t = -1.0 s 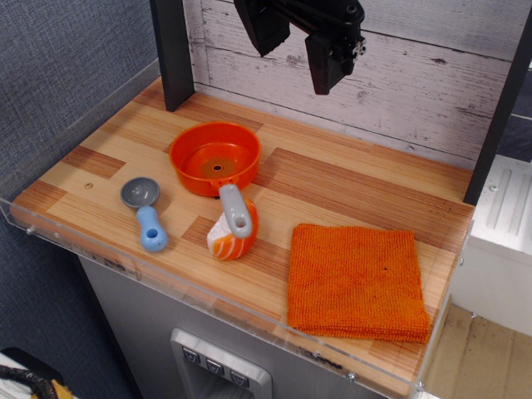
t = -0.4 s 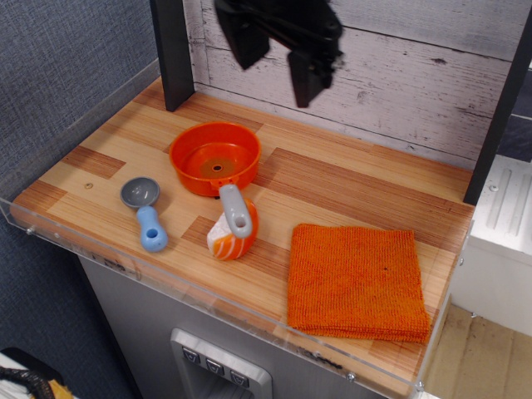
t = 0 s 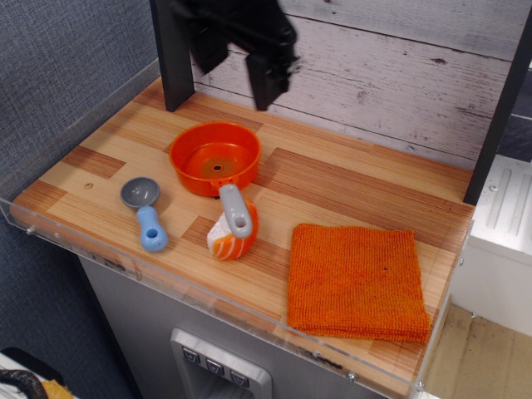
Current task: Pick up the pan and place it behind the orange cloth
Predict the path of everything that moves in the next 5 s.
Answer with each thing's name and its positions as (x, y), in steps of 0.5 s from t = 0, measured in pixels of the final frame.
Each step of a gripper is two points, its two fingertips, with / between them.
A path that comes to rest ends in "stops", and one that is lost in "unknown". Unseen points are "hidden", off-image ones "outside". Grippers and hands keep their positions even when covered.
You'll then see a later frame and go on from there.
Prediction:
orange pan with grey handle: (218, 168) (218, 168) (218, 168) (218, 168) (218, 168) (218, 168) (222, 170) (212, 132) (243, 83) (345, 94) (398, 152)
black robot gripper: (207, 72)/(262, 110) (184, 131)/(239, 156) (201, 170)/(252, 190) (217, 164)/(264, 181) (220, 171)/(266, 189) (236, 181)/(265, 197) (245, 185)/(254, 190) (237, 144)/(246, 149) (268, 98)/(277, 103) (370, 114)/(379, 120) (421, 177)/(430, 183)

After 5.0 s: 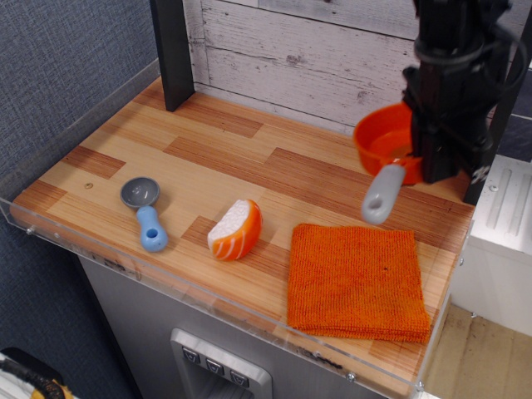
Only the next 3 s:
orange pan with grey handle: (398, 152) (387, 190) (389, 195) (387, 200) stops
black robot gripper: (421, 177)/(430, 183) (402, 213)/(410, 219) (402, 222)/(409, 228) (384, 221)/(406, 247) (383, 194)/(416, 233) (347, 113)/(384, 154) (248, 85)/(299, 120)

